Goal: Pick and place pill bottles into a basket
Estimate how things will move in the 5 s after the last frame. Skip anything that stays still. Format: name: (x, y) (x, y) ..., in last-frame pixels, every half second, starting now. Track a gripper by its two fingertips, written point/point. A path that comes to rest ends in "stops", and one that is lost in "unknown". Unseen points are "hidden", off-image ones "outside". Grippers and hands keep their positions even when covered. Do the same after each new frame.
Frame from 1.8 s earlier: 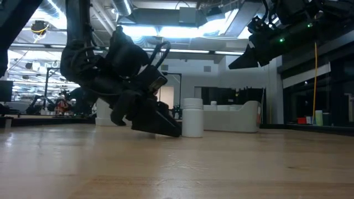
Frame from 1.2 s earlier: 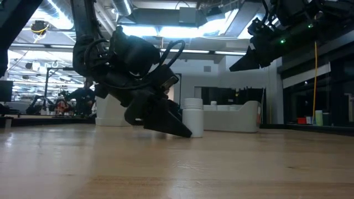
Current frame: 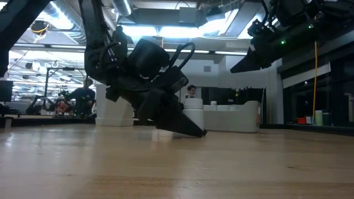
white pill bottle: (193, 118) (193, 118) (193, 118) (193, 118) (190, 114) (178, 94) (170, 77) (170, 70) (172, 69) (174, 68) (177, 71)
robot's left gripper: (200, 141)/(197, 142) (199, 142)/(195, 145) (198, 144)/(193, 146) (197, 145)/(192, 146) (196, 143)/(192, 144) (181, 120)/(176, 119) (175, 91)/(170, 87) (178, 87)/(175, 85) (181, 85)/(179, 82) (181, 84)/(179, 82) (186, 83)/(184, 80)
robot's right gripper: (231, 73)/(231, 73) (233, 76)/(233, 76) (234, 78)/(234, 78) (234, 78)/(234, 78) (234, 78)/(234, 78) (234, 78)/(234, 78) (234, 78)/(234, 78) (229, 67)/(229, 67) (223, 66)/(223, 66) (217, 49)/(214, 56) (211, 36)/(207, 48)

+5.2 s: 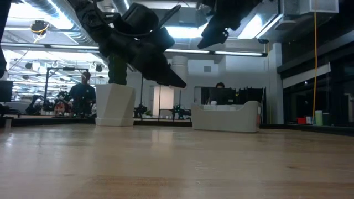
white pill bottle: (179, 72) (179, 71) (180, 70) (181, 69) (182, 68) (185, 68) (188, 68) (199, 55) (215, 55) (234, 67) (238, 83)
robot's left gripper: (186, 88)/(185, 86) (187, 86)/(186, 85) (188, 85)/(187, 83) (189, 83)/(187, 82) (189, 84)/(187, 82) (189, 84)/(188, 83) (180, 65)/(178, 64) (160, 40)/(159, 39) (154, 49)/(154, 49) (150, 58)/(150, 58) (150, 58)/(150, 58)
robot's right gripper: (204, 38)/(200, 49) (189, 60)/(188, 67) (181, 59)/(180, 66) (179, 58)/(178, 64) (179, 60)/(178, 63) (182, 62)/(181, 65) (185, 58)/(184, 61) (196, 41)/(195, 44) (215, 52)/(215, 55) (232, 61)/(234, 63) (235, 78)/(237, 79)

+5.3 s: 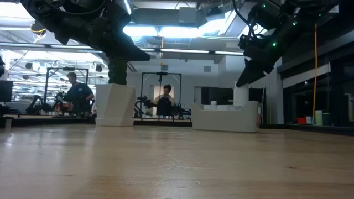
white pill bottle: (241, 93) (241, 103) (240, 113) (240, 115) (239, 113) (238, 109) (240, 113) (242, 116) stops
robot's right gripper: (238, 87)/(240, 88) (238, 98)/(240, 98) (237, 109)/(240, 108) (236, 110)/(239, 109) (236, 110)/(240, 110) (235, 103)/(239, 103) (238, 105)/(242, 106) (238, 108)/(243, 109) (239, 109)/(243, 109) stops

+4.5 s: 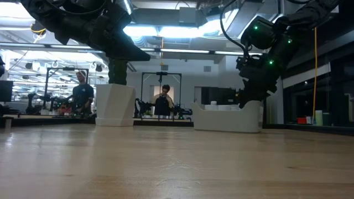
robot's left gripper: (150, 58)/(150, 58) (150, 59)/(150, 58) (150, 58)/(150, 58) (149, 52)/(149, 51) (125, 27)/(125, 27) (106, 38)/(106, 38) (101, 41)/(101, 41) stops
robot's right gripper: (241, 110)/(245, 111) (240, 110)/(245, 110) (238, 109)/(244, 109) (228, 78)/(231, 78) (247, 55)/(247, 55) (259, 54)/(259, 54) (278, 36)/(278, 36) (278, 46)/(278, 46) (282, 48)/(282, 49) stops

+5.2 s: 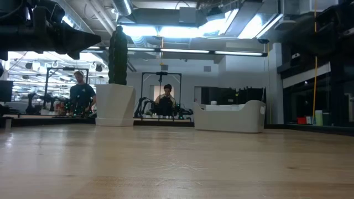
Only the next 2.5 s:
robot's right gripper: (290, 42)/(288, 43) (297, 40)/(295, 41) stops

